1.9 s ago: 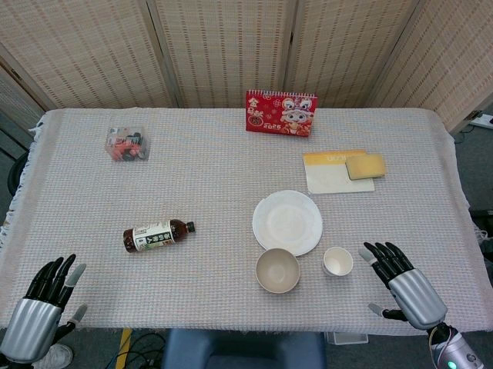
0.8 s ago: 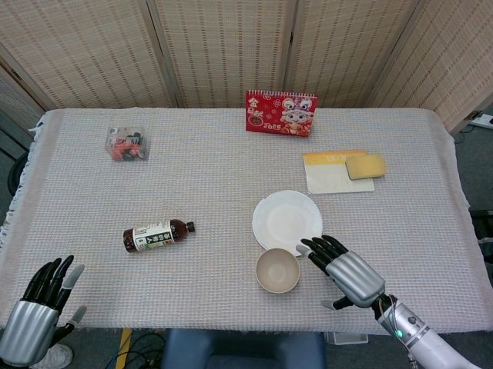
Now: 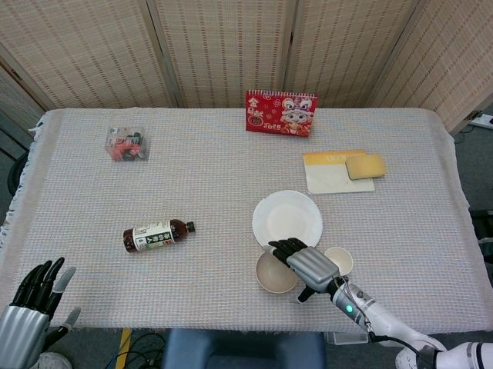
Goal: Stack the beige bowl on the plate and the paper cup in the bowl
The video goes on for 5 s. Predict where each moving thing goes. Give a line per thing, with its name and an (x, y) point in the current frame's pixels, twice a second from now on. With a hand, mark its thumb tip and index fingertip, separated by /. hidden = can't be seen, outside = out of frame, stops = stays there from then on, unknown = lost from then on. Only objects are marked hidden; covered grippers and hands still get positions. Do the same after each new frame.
beige bowl: (278, 271) (278, 271) (278, 271) (277, 270) (278, 259) (287, 234) (294, 218) (291, 223) (294, 221) stops
left robot hand: (79, 308)/(74, 268) (76, 309)/(70, 268) (75, 309)/(68, 269) (73, 310)/(64, 270) (73, 311)/(64, 271) (75, 309)/(67, 269) (76, 307)/(70, 265) (76, 306)/(70, 265) (79, 305)/(74, 264) (82, 306)/(78, 265) (85, 307)/(82, 266)
right robot hand: (297, 300)/(263, 247) (289, 297)/(260, 246) (287, 296)/(259, 246) (283, 295)/(257, 245) (283, 284)/(259, 231) (290, 258)/(272, 203) (292, 240)/(282, 187) (290, 244)/(279, 192) (294, 242)/(280, 190) (318, 259)/(296, 201) (344, 279)/(319, 225)

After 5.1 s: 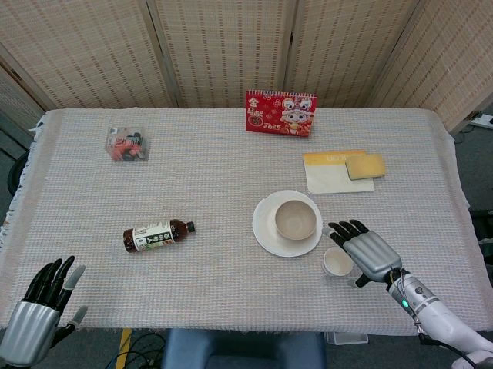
white paper cup: (337, 262) (337, 262) (338, 263) (339, 263) (334, 254) (320, 229) (304, 217) (296, 219) (300, 218) (291, 216) (297, 217)
left robot hand: (85, 307)/(83, 266) (84, 307)/(82, 266) (83, 307)/(81, 266) (83, 307)/(81, 266) (84, 307)/(82, 267) (84, 307)/(82, 266) (82, 305)/(77, 264) (76, 307)/(69, 265) stops
right robot hand: (350, 283)/(324, 230) (350, 285)/(327, 242) (349, 283)/(328, 245) (347, 280)/(331, 247) (344, 271)/(330, 238) (329, 247)/(319, 213) (311, 232)/(303, 200) (302, 234)/(295, 202) (305, 232)/(300, 201) (309, 233)/(298, 194) (318, 223)/(310, 172)

